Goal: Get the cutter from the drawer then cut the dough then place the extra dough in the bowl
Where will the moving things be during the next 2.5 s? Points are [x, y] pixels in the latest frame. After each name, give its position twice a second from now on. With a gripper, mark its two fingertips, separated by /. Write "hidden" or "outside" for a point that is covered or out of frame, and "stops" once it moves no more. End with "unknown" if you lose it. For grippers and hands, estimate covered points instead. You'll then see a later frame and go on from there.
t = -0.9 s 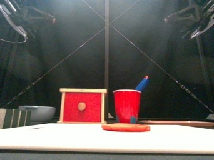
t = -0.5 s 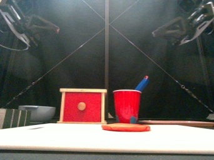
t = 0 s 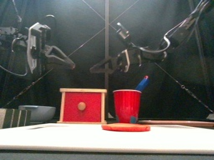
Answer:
robot's left gripper: [72, 68]/[72, 67] [74, 91]/[81, 82] [70, 103]/[81, 89] [71, 106]/[84, 91] [73, 108]/[84, 97] [71, 111]/[82, 100]
robot's right gripper: [88, 76]/[88, 76] [77, 86]/[77, 86] [77, 87]/[77, 87] stops

